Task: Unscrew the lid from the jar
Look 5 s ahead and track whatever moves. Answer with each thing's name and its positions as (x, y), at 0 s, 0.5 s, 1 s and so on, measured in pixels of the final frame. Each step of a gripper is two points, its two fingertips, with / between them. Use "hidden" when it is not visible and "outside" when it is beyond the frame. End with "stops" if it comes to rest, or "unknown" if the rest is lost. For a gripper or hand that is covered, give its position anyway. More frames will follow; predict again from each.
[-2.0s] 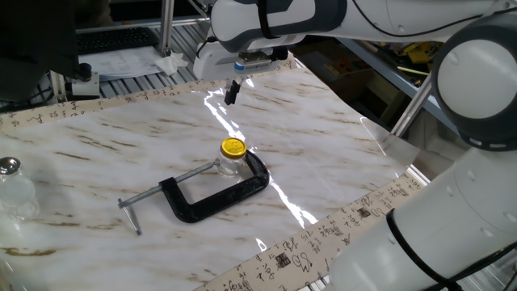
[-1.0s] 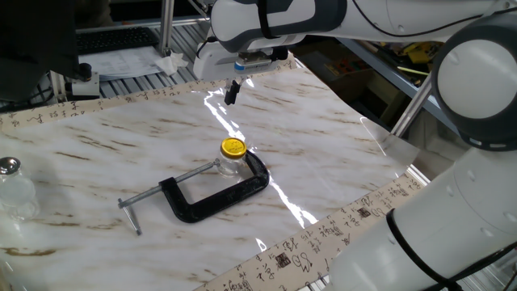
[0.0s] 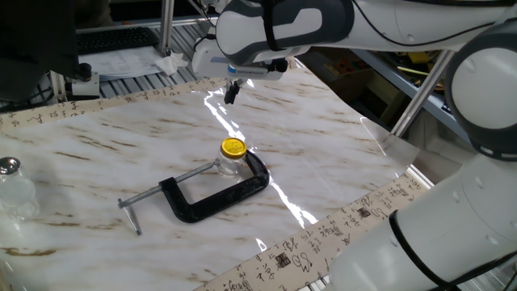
robot gripper: (227, 103)/(231, 103) (227, 104)/(231, 105) (231, 109)/(236, 110) (232, 115)/(237, 115) (232, 120)/(237, 120) (233, 123)/(237, 124) (233, 124)/(237, 125) (233, 125)/(238, 126) (232, 128)/(240, 128) (231, 132)/(244, 131) (230, 135)/(248, 134)

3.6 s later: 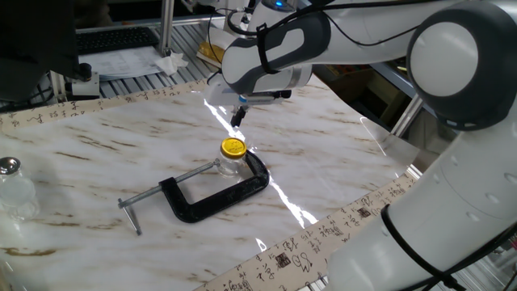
robot gripper: (233, 125)/(238, 126) (232, 129)/(241, 129) (231, 132)/(245, 132) (230, 136)/(248, 135) (228, 139)/(252, 138) (227, 143)/(256, 141) (226, 145)/(258, 143) (225, 145)/(258, 144) (223, 142)/(256, 146) (221, 138)/(253, 147) (219, 135)/(250, 149)

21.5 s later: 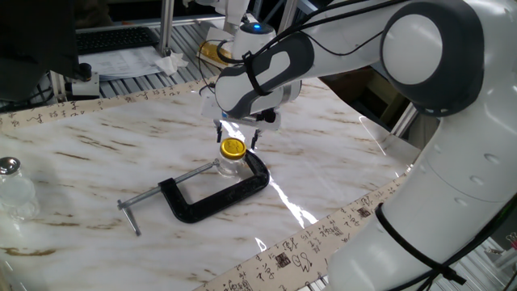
robot gripper: (218, 142)/(252, 149) (219, 140)/(252, 150) (221, 137)/(251, 152) (223, 136)/(249, 155) (225, 135)/(246, 157) (226, 134)/(242, 160) (227, 135)/(239, 161) stops

